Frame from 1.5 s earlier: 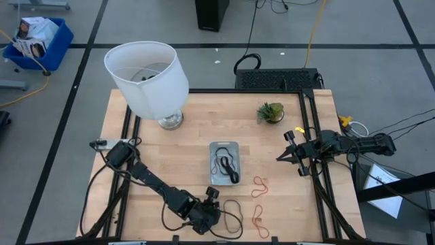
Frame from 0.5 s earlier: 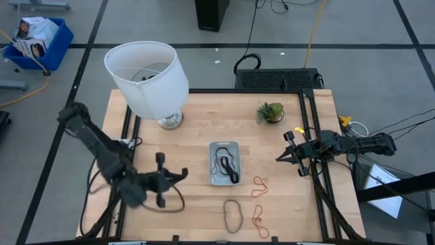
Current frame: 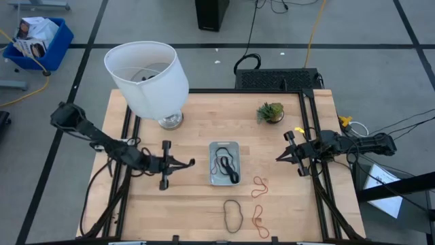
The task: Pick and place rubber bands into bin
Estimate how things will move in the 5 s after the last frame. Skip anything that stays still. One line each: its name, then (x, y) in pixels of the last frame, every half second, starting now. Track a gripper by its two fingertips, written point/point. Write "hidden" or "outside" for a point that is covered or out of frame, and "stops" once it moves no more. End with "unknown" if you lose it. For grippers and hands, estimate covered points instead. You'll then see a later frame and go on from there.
small black rubber band: (192, 162) (208, 163) (224, 165) (225, 171) (225, 173) stops
robot's left gripper: (188, 166)/(188, 166) (204, 153)/(204, 154) (225, 163)/(225, 163) (226, 164)/(226, 164) (225, 163)/(225, 167) (225, 160)/(224, 168) (185, 156)/(185, 156) (176, 155)/(176, 155) (176, 149)/(176, 150) (178, 145)/(178, 145) (179, 142)/(179, 143)
robot's right gripper: (277, 160)/(277, 160) (277, 159)/(277, 159) (275, 156)/(275, 156) (275, 156)/(275, 156) (275, 156)/(275, 156) (275, 156)/(275, 156) (275, 156)/(275, 156) (275, 156)/(275, 156) (274, 157)/(274, 157) (272, 153)/(272, 153) (269, 157)/(269, 157)

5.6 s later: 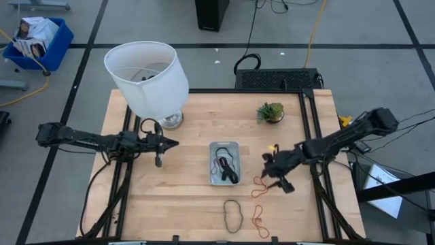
red rubber band: (260, 187) (260, 187) (260, 187) (261, 187) (269, 188) (280, 189) (281, 181) (278, 173) (265, 174) (251, 171) (249, 170)
robot's right gripper: (267, 188)/(262, 179) (265, 194)/(260, 186) (265, 192)/(261, 186) (264, 193)/(264, 193) (269, 184)/(269, 184) (283, 181)/(283, 181) (288, 177)/(288, 177) (280, 174)/(280, 174) (270, 165)/(270, 165) (249, 160)/(249, 160) (243, 157)/(243, 157)

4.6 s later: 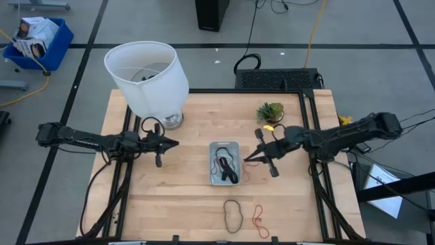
red rubber band: (249, 169) (249, 170) (249, 170) (249, 170) (248, 171) (251, 171) (256, 168) (260, 164) (264, 161) stops
robot's right gripper: (244, 160)/(244, 160) (249, 158)/(249, 158) (257, 165)/(255, 162) (253, 169)/(250, 160) (255, 169)/(254, 166) (257, 167)/(257, 167) (259, 164)/(259, 164) (263, 161)/(263, 161) (268, 166)/(268, 166) (275, 159)/(275, 159) (269, 153)/(269, 153)

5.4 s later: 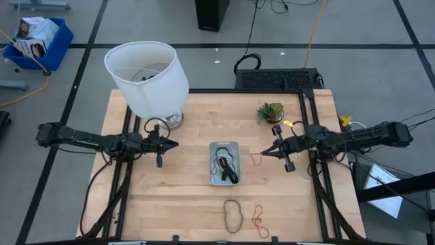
red rubber band: (256, 159) (241, 161) (233, 166) (229, 166) (229, 165) (227, 164) (225, 163) stops
robot's left gripper: (178, 143)/(179, 144) (178, 143)/(179, 144) (178, 143)/(178, 144) (178, 143)/(178, 145) (178, 143)/(178, 145) (178, 142)/(179, 144) (178, 143)/(178, 144) (178, 143)/(178, 144) (180, 143)/(180, 145) (194, 145)/(195, 154) (215, 151)/(216, 161)
robot's right gripper: (262, 154)/(262, 154) (242, 157)/(242, 157) (234, 160)/(234, 160) (235, 161)/(233, 154) (239, 165)/(237, 156) (234, 162)/(232, 153) (229, 166)/(227, 159) (227, 162)/(226, 155) (226, 159)/(226, 151) stops

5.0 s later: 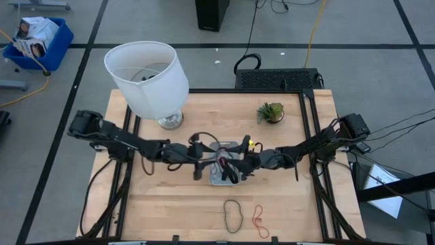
robot's left gripper: (215, 151)/(216, 161) (220, 148)/(221, 158) (218, 152)/(219, 162) (221, 147)/(222, 157) (220, 161)/(220, 161) (221, 160)/(221, 161) (221, 155)/(221, 167) (206, 159)/(206, 162) (199, 160)/(199, 160) (201, 166)/(201, 166) (224, 202)/(224, 203)
robot's right gripper: (225, 159)/(225, 150) (225, 159)/(225, 150) (225, 161)/(225, 152) (225, 164)/(225, 155) (225, 162)/(225, 153) (224, 160)/(225, 151) (229, 161)/(229, 152) (251, 158)/(251, 157) (265, 154)/(265, 154) (269, 151)/(269, 151) (269, 151)/(269, 151)

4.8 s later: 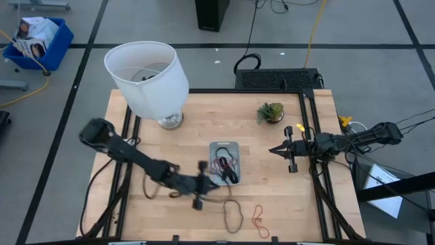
large dark rubber band: (233, 216) (233, 216) (233, 216) (232, 215) (229, 210) (226, 204) (227, 187) (229, 169) (227, 164) (225, 162) (224, 162)
robot's left gripper: (219, 185)/(219, 185) (225, 207)/(223, 212) (229, 206)/(222, 214) (228, 207)/(223, 213) (225, 215)/(225, 215) (232, 199)/(232, 199) (233, 165)/(233, 166) (230, 159)/(230, 159) (228, 156)/(228, 156) (226, 147)/(225, 158) (199, 148)/(200, 149)

